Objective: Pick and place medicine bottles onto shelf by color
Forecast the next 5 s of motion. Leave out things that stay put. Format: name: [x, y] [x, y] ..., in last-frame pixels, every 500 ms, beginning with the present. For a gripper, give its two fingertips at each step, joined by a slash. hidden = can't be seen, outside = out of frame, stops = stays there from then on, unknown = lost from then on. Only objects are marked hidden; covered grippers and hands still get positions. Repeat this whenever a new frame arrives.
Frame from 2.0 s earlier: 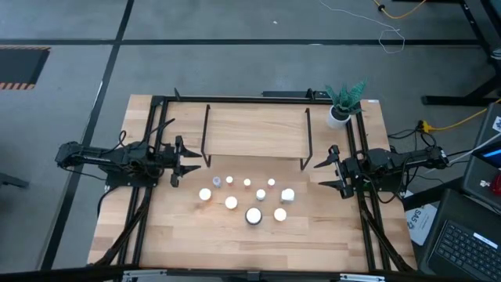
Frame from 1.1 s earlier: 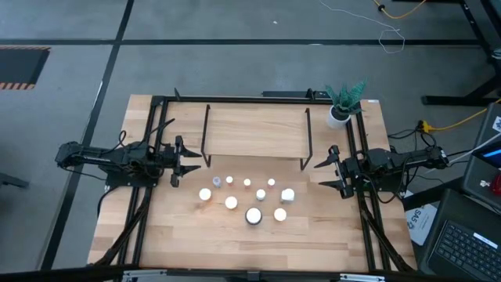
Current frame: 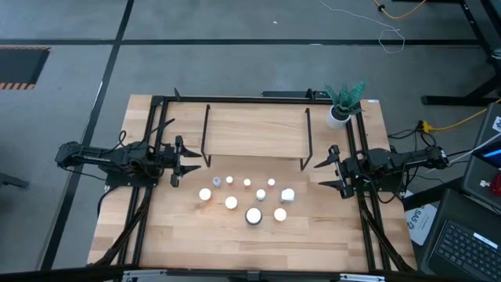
wooden shelf with black frame: [257, 133] [257, 133] [254, 133] [247, 134] [244, 133] [245, 130] stops
robot's left gripper: [202, 157]/[202, 166] [202, 156]/[202, 166] [202, 155]/[202, 164] [202, 155]/[202, 164] [202, 155]/[202, 164] [202, 155]/[202, 164] [202, 155]/[202, 165] [199, 151]/[198, 161] [211, 159]/[211, 169] [214, 166]/[213, 176] [214, 166]/[213, 176]
robot's right gripper: [319, 183]/[314, 168] [323, 173]/[319, 157] [298, 190]/[297, 175] [293, 197]/[291, 182] [289, 184]/[289, 169] [293, 170]/[296, 156] [297, 166]/[300, 151] [294, 187]/[292, 171] [297, 200]/[295, 183] [292, 204]/[289, 189] [290, 203]/[288, 189]

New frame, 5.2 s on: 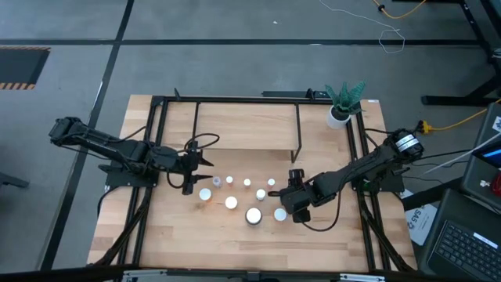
square white bottle: hidden [287, 193] [286, 147] [285, 116] [284, 117] hidden hidden hidden [283, 119] stops
robot's right gripper: [289, 202]/[288, 189] [290, 196]/[291, 187] [288, 152]/[290, 141] [290, 119]/[293, 109] [286, 120]/[288, 112] [283, 122]/[285, 111] [272, 120]/[272, 109] [280, 176]/[274, 164] [273, 193]/[269, 181] [273, 188]/[271, 176] [271, 187]/[270, 175]

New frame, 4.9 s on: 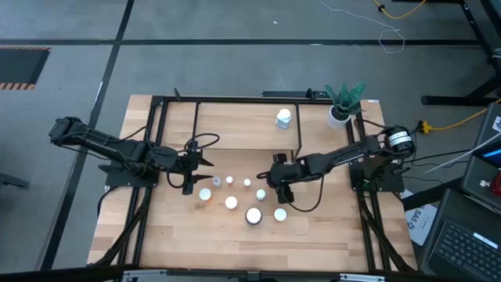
small red bottle with white cap: hidden hidden hidden [267, 133] [265, 126] stops
robot's right gripper: [271, 187]/[270, 175] [271, 185]/[271, 180] [268, 176]/[268, 171] [267, 136]/[267, 131] [267, 121]/[267, 116] [264, 123]/[264, 119] [265, 125]/[266, 120] [265, 126]/[265, 117] [260, 116]/[262, 106] [285, 171]/[282, 162] [290, 210]/[287, 200]

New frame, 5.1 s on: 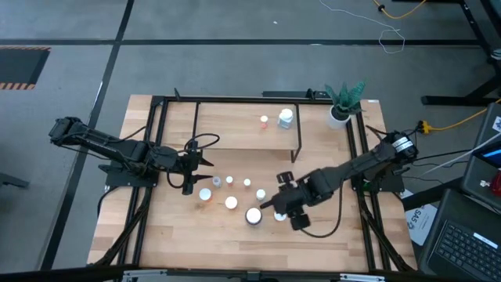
brown bottle with white cap and label: [261, 195] [261, 195] [261, 195] hidden hidden hidden hidden [261, 92] [271, 93] [271, 102] [272, 108]
robot's right gripper: [283, 208]/[280, 198] [267, 199]/[265, 189] [261, 196]/[259, 185] [263, 199]/[261, 187] [261, 199]/[259, 188] [266, 194]/[265, 186] [259, 163]/[258, 155] [266, 88]/[268, 79] [269, 98]/[271, 91] [272, 108]/[273, 102] [266, 104]/[270, 92]

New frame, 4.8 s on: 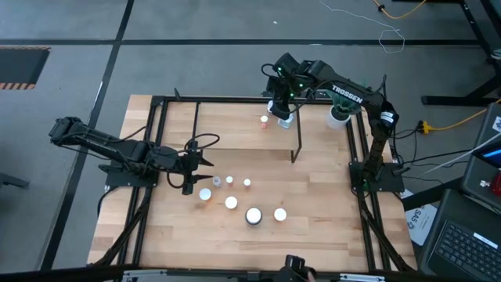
robot's left gripper: [214, 166]/[213, 176] [214, 166]/[213, 176] [212, 174]/[210, 184] [209, 185]/[209, 195] [211, 191]/[210, 201] [204, 188]/[206, 199] [204, 186]/[207, 200] [207, 187]/[210, 200] [210, 192]/[212, 201] [210, 153]/[213, 163] [207, 109]/[213, 116]
robot's right gripper: [271, 111]/[274, 99] [265, 102]/[268, 91] [281, 155]/[279, 143] [296, 170]/[294, 156] [305, 173]/[305, 159] [301, 175]/[301, 161] stops

